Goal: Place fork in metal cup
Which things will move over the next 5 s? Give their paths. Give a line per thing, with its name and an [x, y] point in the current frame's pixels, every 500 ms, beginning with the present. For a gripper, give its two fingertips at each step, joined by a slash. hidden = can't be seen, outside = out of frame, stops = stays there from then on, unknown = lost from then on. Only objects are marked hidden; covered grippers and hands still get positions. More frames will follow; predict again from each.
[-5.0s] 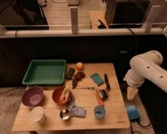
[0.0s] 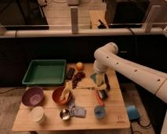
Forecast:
robot's right gripper: [97, 83]/[93, 67] [96, 83]/[93, 68] [95, 84]/[93, 69] [94, 85]/[93, 71] [94, 86]/[93, 72] [95, 87]/[94, 73] [95, 87]/[94, 73] [94, 87]/[94, 74] [93, 87]/[92, 73] [88, 88]/[87, 74] [86, 92]/[86, 78]

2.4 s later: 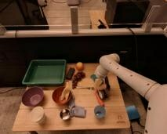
robot's right gripper: [94, 86]/[94, 72] [94, 87]/[94, 73] [94, 87]/[94, 74] [94, 87]/[93, 73] [88, 88]/[87, 73] [86, 91]/[86, 77] [85, 95]/[85, 81] [85, 92]/[85, 84] [87, 88]/[87, 87] [87, 88]/[87, 87] [90, 84]/[90, 83]

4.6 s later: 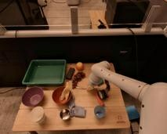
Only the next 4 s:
metal fork: [86, 89] [87, 87] [88, 85] stops
robot's right gripper: [87, 88]/[87, 87] [90, 84]/[90, 83] [90, 82]/[90, 81] stops

